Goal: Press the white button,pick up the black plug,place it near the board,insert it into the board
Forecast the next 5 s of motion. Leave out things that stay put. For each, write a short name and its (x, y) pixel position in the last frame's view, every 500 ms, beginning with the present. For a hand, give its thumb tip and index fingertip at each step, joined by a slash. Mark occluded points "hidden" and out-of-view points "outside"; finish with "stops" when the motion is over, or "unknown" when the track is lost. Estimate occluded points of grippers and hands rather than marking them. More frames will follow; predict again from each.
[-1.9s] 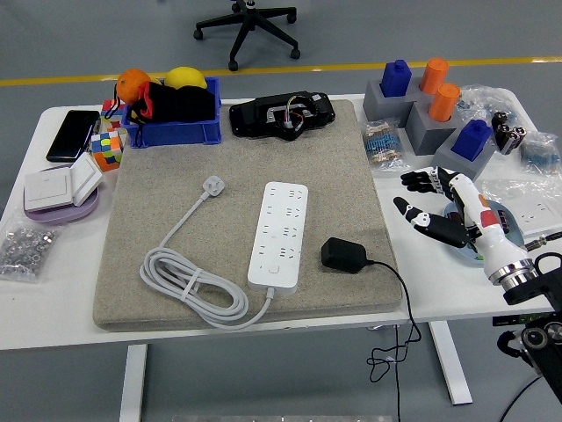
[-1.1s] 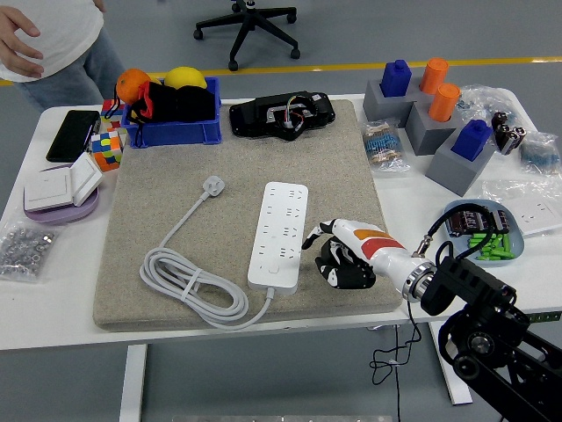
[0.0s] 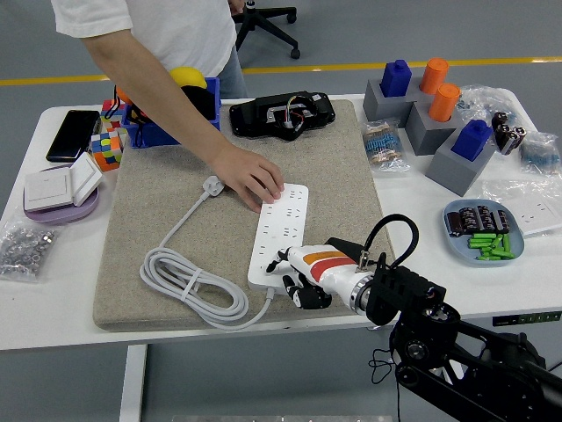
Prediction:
white and black robot hand: (285, 278)/(268, 270) (287, 279)/(269, 271) (291, 280)/(270, 272) (284, 258)/(264, 251) (316, 231)/(299, 217) (329, 271)/(332, 216) (336, 275)/(342, 223) (328, 274)/(330, 229) (329, 271)/(331, 233) (332, 270)/(333, 235) (325, 268)/(324, 234)
human hand on the left: (268, 177)/(283, 189) (268, 178)/(283, 190) (268, 178)/(283, 191) (268, 178)/(283, 190) (268, 178)/(283, 190) (268, 177)/(283, 190) (250, 200)/(246, 236) (263, 173)/(271, 199) (267, 162)/(282, 185) stops
human hand on the right: (234, 11)/(240, 12) (237, 15)/(242, 19) (237, 16)/(243, 20) (235, 16)/(241, 21) (235, 19)/(240, 27) (238, 23)/(242, 31) (243, 33)/(251, 41) (275, 80)/(303, 81) (287, 99)/(316, 97) stops

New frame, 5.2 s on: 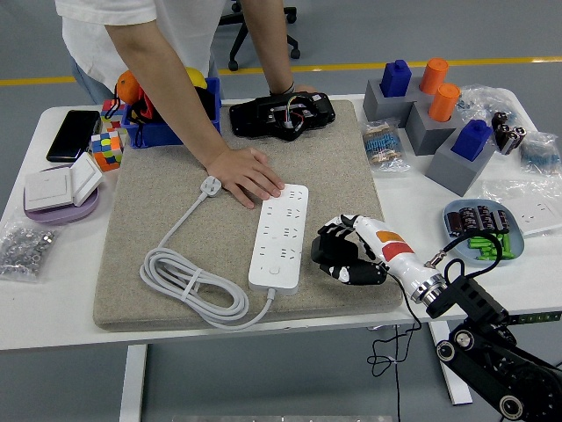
black plug adapter: (335, 251) (312, 238) (291, 245) (295, 245) (297, 247) (300, 247) (302, 247) (302, 251) stops
white and black robot hand: (321, 266)/(319, 232) (300, 254)/(298, 216) (280, 263)/(285, 216) (284, 262)/(289, 216) (286, 264)/(292, 218) (289, 264)/(295, 218) (290, 264)/(296, 218) (290, 267)/(296, 219) (286, 270)/(295, 219) stops

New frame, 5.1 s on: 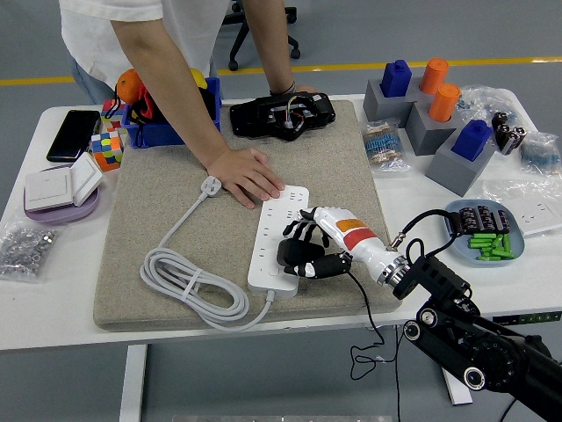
white and black robot hand: (285, 269)/(294, 218) (287, 270)/(297, 218) (286, 269)/(295, 219) (281, 266)/(285, 221) (272, 256)/(272, 215) (306, 272)/(305, 224) (318, 286)/(319, 239) (306, 290)/(309, 245) (293, 288)/(295, 243) (283, 281)/(280, 240) (278, 277)/(272, 238)

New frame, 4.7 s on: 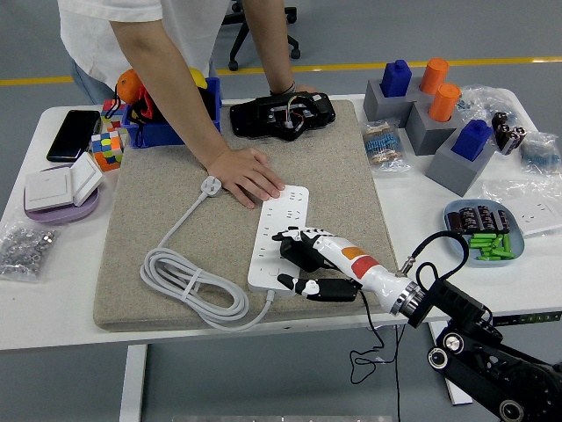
black plug adapter: (304, 252) (304, 252) (303, 251) (302, 250) (297, 249) (290, 248) (285, 250) (279, 251) (274, 255) (278, 253) (279, 252)
white power strip: (278, 241) (278, 241) (278, 241) (278, 241) (277, 241) (273, 242) (269, 242) stops
white and black robot hand: (278, 277)/(272, 238) (281, 276)/(275, 236) (292, 273)/(288, 234) (289, 284)/(291, 243) (281, 286)/(283, 244) (272, 288)/(272, 247) (267, 292)/(262, 255) (258, 298)/(251, 261) (246, 302)/(235, 264) (248, 292)/(239, 252) (269, 246)/(261, 203)
human hand on the left: (269, 164)/(284, 187) (269, 164)/(284, 187) (269, 164)/(284, 187) (269, 164)/(284, 187) (267, 163)/(283, 187) (266, 162)/(282, 188) (265, 161)/(281, 190) (260, 172)/(268, 202) (243, 229)/(229, 267) (247, 225)/(231, 267) (237, 217)/(225, 257)
human hand on the right: (286, 99)/(313, 97) (286, 99)/(313, 97) (286, 99)/(313, 97) (286, 99)/(313, 97) (286, 99)/(312, 97) (280, 110)/(309, 111) (256, 163)/(298, 183) (249, 209)/(294, 231) (256, 212)/(300, 227) (256, 206)/(301, 218) (253, 196)/(300, 204)

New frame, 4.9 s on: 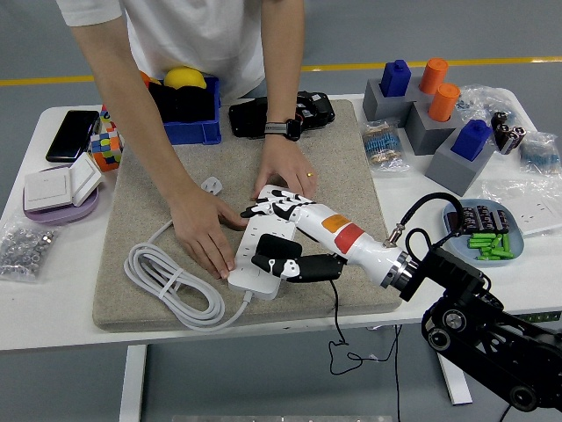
white and black robot hand: (252, 259)/(241, 215) (339, 193)/(340, 157) (390, 194)/(399, 159) (421, 196)/(436, 164) (444, 198)/(460, 169) (451, 217)/(466, 193) (446, 245)/(460, 226) (443, 256)/(455, 239) (437, 248)/(449, 229) (422, 214)/(433, 190) (421, 200)/(433, 174)
human hand on the left: (249, 225)/(233, 268) (193, 183)/(195, 214) outside outside outside outside outside outside outside outside outside
human hand on the right: (254, 198)/(299, 202) (250, 190)/(307, 209) (174, 57)/(203, 65) outside outside outside outside outside outside outside outside

